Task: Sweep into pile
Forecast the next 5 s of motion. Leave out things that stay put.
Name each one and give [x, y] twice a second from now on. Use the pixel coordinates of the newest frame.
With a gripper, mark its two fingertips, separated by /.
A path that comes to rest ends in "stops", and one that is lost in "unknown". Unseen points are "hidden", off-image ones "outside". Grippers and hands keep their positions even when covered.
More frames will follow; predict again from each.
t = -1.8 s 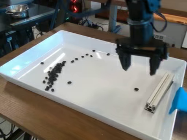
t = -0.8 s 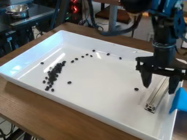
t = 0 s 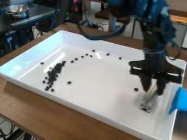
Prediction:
aluminum extrusion bar: [152, 92] [115, 82] [86, 77] [57, 73] [28, 68] [79, 70] [108, 76] [112, 73] [108, 69] [93, 64] [85, 61]
black beans: [56, 72] [54, 73] [43, 73] [33, 72] [22, 72] [22, 73] [22, 73] [23, 72] stops
white plastic tray: [99, 82] [98, 83] [95, 83] [93, 84] [90, 85] [90, 85] [90, 85] [91, 84] [91, 83] stops
black robot gripper: [146, 91]/[160, 95] [107, 81]/[119, 83] [77, 77]/[89, 78] [47, 72]/[59, 74] [18, 67]/[30, 70] [69, 69]/[81, 70] [100, 74]/[112, 76] [104, 72]/[115, 73] [100, 68]/[111, 69] [86, 63]/[96, 64] [79, 61]/[88, 60]

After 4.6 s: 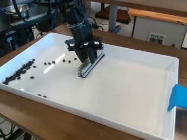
aluminum extrusion bar: [91, 64] [83, 60] [75, 59] [65, 59] [56, 59] [55, 69] [61, 85] [41, 79] [17, 68] [53, 52] [96, 53]
black robot gripper: [83, 63]/[93, 64] [77, 61]/[87, 59] [69, 60]/[79, 57] [58, 59]/[69, 57] [47, 58]/[59, 58] [46, 67]/[58, 69] [52, 84]/[64, 86] [33, 77]/[44, 80] [7, 63]/[17, 69] [44, 48]/[55, 53] [87, 50]/[100, 53]

